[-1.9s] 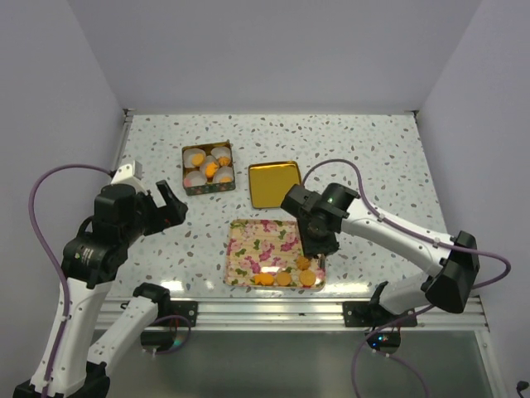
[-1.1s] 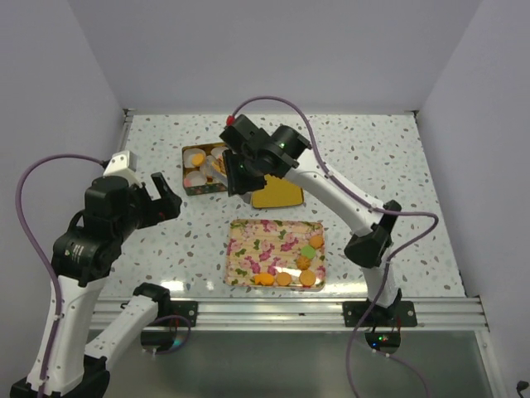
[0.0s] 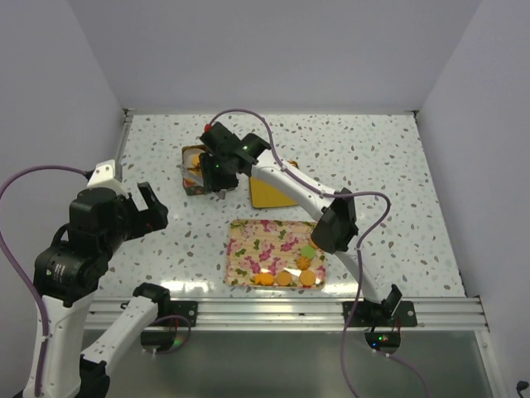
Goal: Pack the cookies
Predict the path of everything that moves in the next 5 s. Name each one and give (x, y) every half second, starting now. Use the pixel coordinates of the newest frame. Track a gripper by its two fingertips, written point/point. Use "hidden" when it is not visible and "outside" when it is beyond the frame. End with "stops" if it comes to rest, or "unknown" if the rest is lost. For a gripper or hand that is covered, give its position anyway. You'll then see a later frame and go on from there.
metal tongs: (203, 180) (204, 179) (240, 195) (311, 235) (328, 251) (329, 257) (329, 261) (310, 242) (266, 202) (233, 179) (234, 178)
orange swirl cookie: (316, 241) (316, 241) (316, 241) (316, 241) (316, 241) (318, 240) (318, 240) (301, 224) (258, 193) (223, 173) (225, 174)
robot's left gripper: (132, 217)/(166, 208) (131, 217)/(165, 208) (135, 215)/(169, 207) (168, 210)/(197, 205) (180, 215)/(206, 209) (178, 216)/(204, 210) (177, 216)/(204, 210) (177, 215)/(203, 209) (173, 210)/(200, 203) (165, 206)/(193, 199) (157, 211)/(186, 203)
robot's right gripper: (206, 192)/(218, 190) (207, 191)/(220, 189) (234, 187)/(247, 185) (314, 248)/(327, 248) (329, 265)/(342, 265) (328, 272)/(341, 272) (326, 275)/(338, 275) (313, 254)/(323, 254) (263, 211)/(273, 210) (236, 187)/(245, 186) (235, 188)/(244, 187)

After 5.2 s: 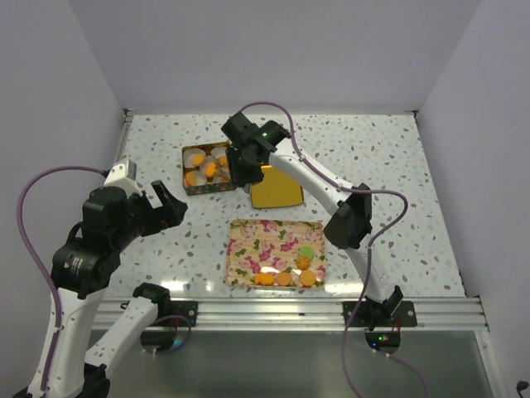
metal tongs: (234, 177) (237, 169) (317, 164) (345, 195) (354, 219) (351, 230) stops
green Santa lid with gold inside: (276, 184) (276, 184) (276, 184) (276, 184) (276, 184) (276, 184) (276, 184) (276, 184) (277, 180) (277, 176) (252, 99)
robot's left gripper: (156, 213)/(185, 205) (157, 214)/(186, 206) (166, 216)/(194, 208) (181, 219)/(206, 211) (186, 213)/(212, 204) (220, 199)/(248, 193) (275, 194)/(302, 193) (296, 182)/(314, 183) (296, 184)/(304, 185) (301, 179)/(301, 179) (267, 92)/(267, 92)
robot's right gripper: (235, 187)/(246, 186) (237, 180)/(249, 179) (313, 176)/(326, 177) (351, 214)/(364, 218) (348, 233)/(361, 238) (342, 246)/(361, 255) (345, 226)/(365, 236) (354, 219)/(375, 230) (355, 225)/(377, 236) (352, 219)/(374, 229) (318, 139)/(328, 155)

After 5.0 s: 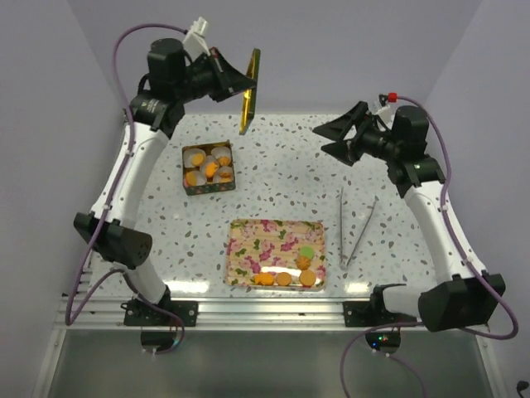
round orange cookie: (190, 178) (190, 178) (190, 178) (190, 178) (190, 178) (190, 178) (190, 178) (190, 178) (193, 178) (202, 178) (219, 178)
orange swirl cookie: (225, 174) (225, 174) (225, 174) (225, 174) (225, 174) (225, 174) (225, 174) (225, 174) (227, 175) (235, 174) (253, 175)
green Santa lid with gold inside: (250, 91) (248, 88) (249, 90) (253, 99) (253, 104) (248, 121) (242, 122) (239, 123) (241, 133) (252, 129) (254, 128)
square cookie tin with paper cups: (208, 168) (208, 168) (208, 168) (208, 168) (208, 168) (208, 168) (208, 168) (208, 168) (210, 168) (219, 168) (237, 168)
robot's left gripper: (257, 83)/(257, 83) (236, 83)/(236, 83) (226, 88)/(226, 88) (223, 95)/(223, 95) (216, 105)/(214, 101) (202, 134)/(210, 119) (162, 173)/(178, 156) (159, 185)/(176, 171) (171, 173)/(184, 163) (192, 169)/(205, 162) (215, 169)/(229, 162)
robot's right gripper: (315, 130)/(322, 147) (275, 94)/(266, 111) (279, 80)/(265, 92) (269, 87)/(259, 96) (271, 92)/(268, 94) (261, 103)/(260, 105) (253, 106)/(252, 109) (247, 108)/(247, 111) (251, 125)/(250, 128) (266, 112)/(265, 115) (265, 113)/(265, 116)

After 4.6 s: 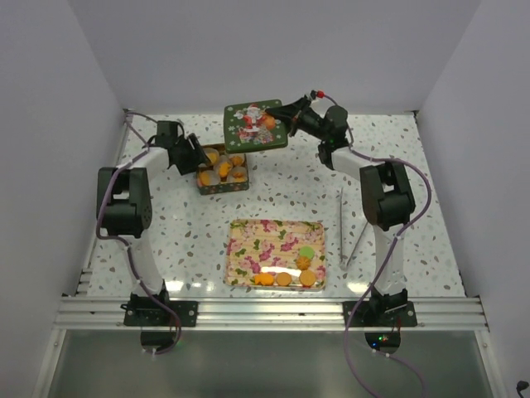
round orange cookie: (205, 178) (224, 178) (224, 178) hidden hidden hidden hidden hidden hidden hidden hidden
orange swirl cookie: (238, 174) (258, 175) (258, 175) hidden hidden hidden hidden hidden hidden hidden hidden
green Santa lid with gold inside: (255, 126) (254, 128) (254, 150) (247, 166) (247, 164) (249, 163) (249, 163) (250, 167) (246, 167) (244, 166) (242, 162)
square cookie tin with paper cups: (222, 168) (242, 168) (243, 168) (243, 168) (243, 168) (243, 168) (243, 168) (243, 168) (243, 169) (243, 167) (242, 162)
robot's left gripper: (197, 169)/(210, 162) (209, 168)/(224, 160) (191, 165)/(204, 155) (205, 174)/(216, 165) (214, 178)/(224, 169) (214, 178)/(224, 169) (215, 180)/(225, 171) (216, 179)/(225, 170) (216, 179)/(225, 170) (218, 174)/(227, 166) (217, 164)/(226, 156)
robot's right gripper: (265, 112)/(264, 115) (265, 115)/(265, 118) (263, 137)/(262, 139) (256, 153)/(256, 155) (256, 149)/(256, 155) (258, 149)/(260, 159) (258, 153)/(264, 162) (265, 163)/(276, 173) (264, 159)/(275, 169) (261, 161)/(268, 168) (260, 152)/(266, 160)

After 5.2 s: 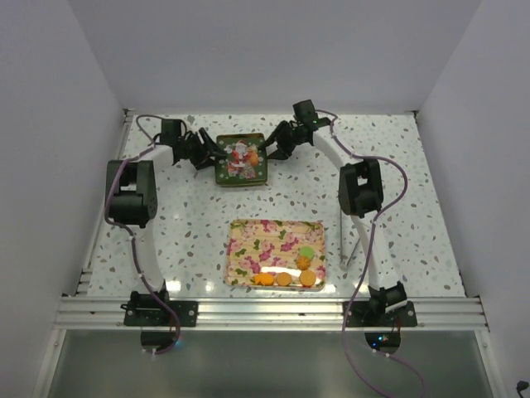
green Santa lid with gold inside: (241, 160) (239, 153) (243, 168) (244, 190) (245, 201) (249, 197) (253, 197) stops
square cookie tin with paper cups: (241, 160) (239, 155) (243, 166) (245, 185) (248, 192) (253, 187) stops
robot's left gripper: (216, 163)/(226, 154) (217, 155)/(227, 146) (221, 167)/(231, 159) (221, 194)/(232, 185) (222, 190)/(235, 181) (229, 188)/(241, 181) (229, 188)/(242, 180) stops
robot's right gripper: (259, 149)/(266, 158) (259, 146)/(264, 155) (263, 158)/(268, 166) (264, 185)/(271, 191) (262, 190)/(272, 199) (270, 161)/(287, 172) (272, 189)/(276, 190) (264, 237)/(264, 237) (261, 227)/(261, 227) (256, 213)/(256, 213) (257, 211)/(257, 211)

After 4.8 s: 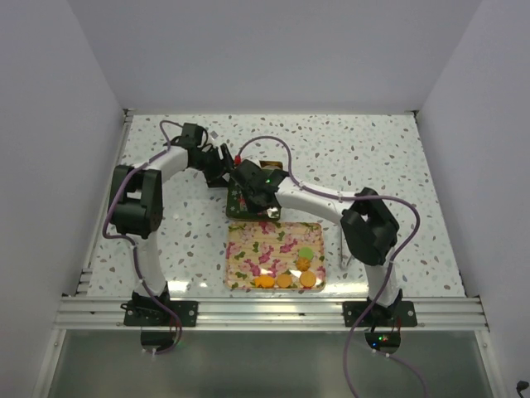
green Santa lid with gold inside: (254, 194) (254, 193) (255, 188) (255, 181) (257, 174) (264, 170) stops
square cookie tin with paper cups: (257, 187) (257, 187) (256, 184) (256, 180) (256, 176) stops
robot's left gripper: (230, 185)/(243, 176) (229, 184)/(242, 175) (230, 183)/(243, 174) (228, 183)/(244, 172) (231, 171)/(239, 166) (229, 148)/(232, 146) (222, 158)/(225, 156) (220, 163)/(221, 162) (220, 167)/(221, 167) (220, 174)/(231, 167) (220, 171)/(231, 162)
robot's right gripper: (255, 208)/(255, 208) (261, 224)/(261, 224) (258, 223)/(258, 223) (259, 207)/(259, 207) (261, 202)/(261, 202) (263, 198)/(263, 198) (261, 198)/(261, 198) (298, 172)/(298, 172) (297, 180)/(297, 180) (294, 172)/(294, 172) (291, 169)/(291, 169)

